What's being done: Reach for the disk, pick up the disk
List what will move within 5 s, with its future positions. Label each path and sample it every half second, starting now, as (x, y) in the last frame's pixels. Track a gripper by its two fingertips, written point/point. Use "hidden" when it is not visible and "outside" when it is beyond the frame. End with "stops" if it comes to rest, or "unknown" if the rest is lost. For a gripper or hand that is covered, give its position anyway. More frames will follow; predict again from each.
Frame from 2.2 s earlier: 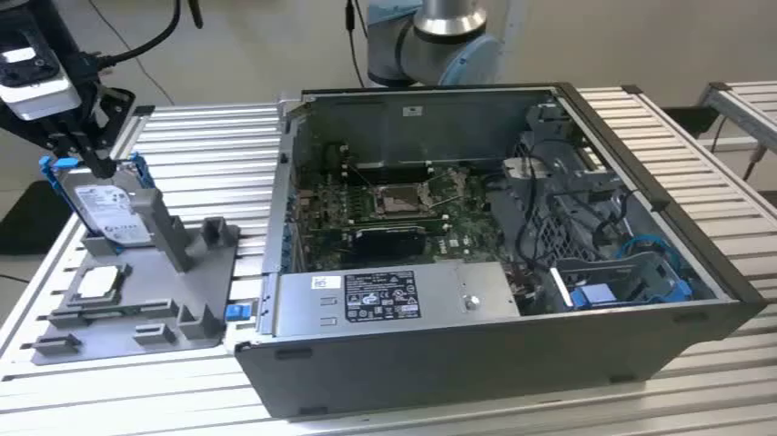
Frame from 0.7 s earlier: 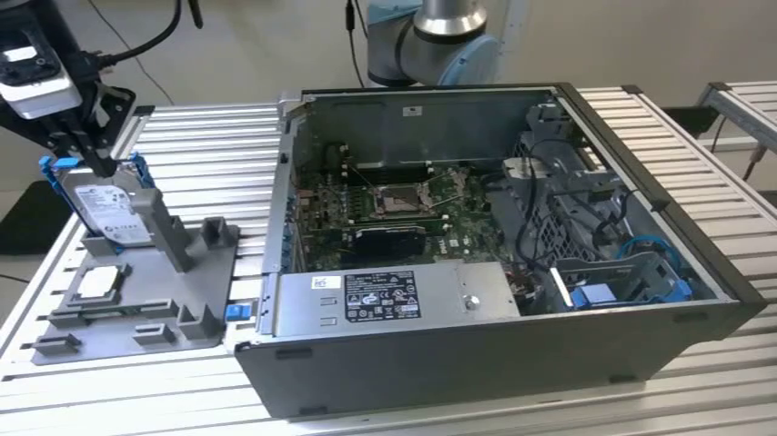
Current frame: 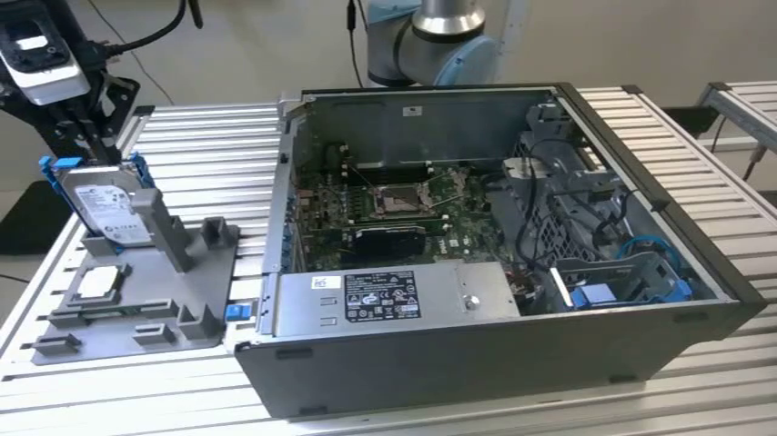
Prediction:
gripper: (117, 169)/(117, 169) (115, 162)/(115, 162) (108, 159)/(108, 159) (98, 157)/(98, 157) (88, 157)/(88, 157) (75, 157)/(75, 157) (65, 158)/(65, 158) stops

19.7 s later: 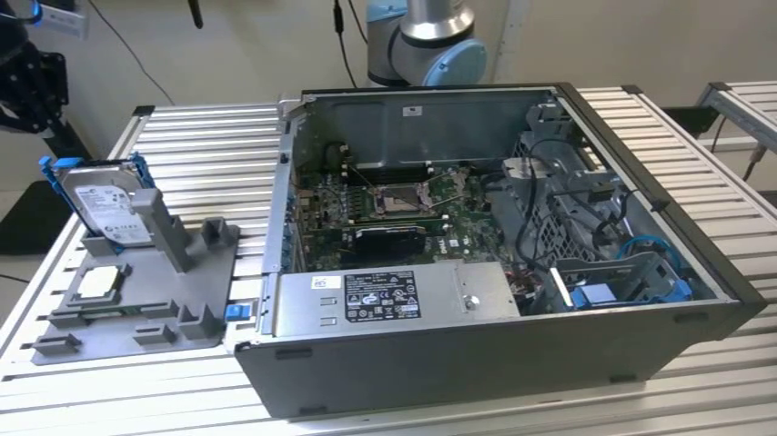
gripper: (71, 155)/(71, 155) (70, 158)/(70, 158) (68, 162)/(68, 162) (68, 163)/(68, 163) (80, 132)/(40, 180) (80, 132)/(40, 180) (80, 133)/(39, 180) (80, 133)/(39, 180) (81, 135)/(41, 183) (84, 138)/(46, 185) (88, 142)/(51, 189)

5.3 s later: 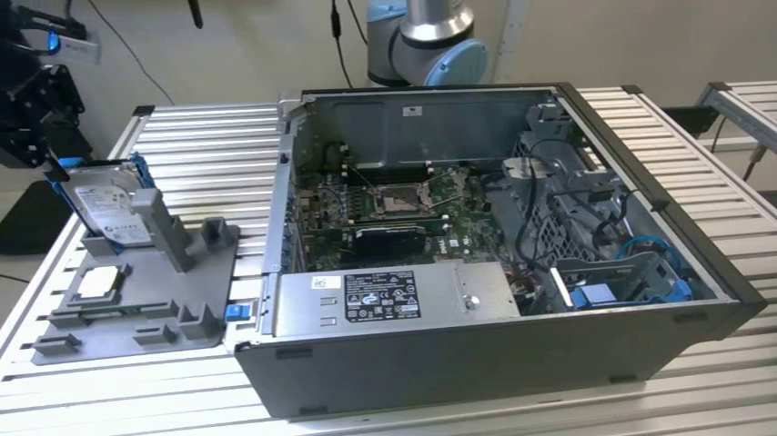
gripper: (89, 145)/(54, 192) (91, 149)/(58, 196) (93, 153)/(61, 199) (96, 157)/(67, 204) (99, 162)/(71, 208) (102, 167)/(76, 213) (104, 170)/(79, 217) (107, 173)/(82, 220) (109, 176)/(84, 223) stops

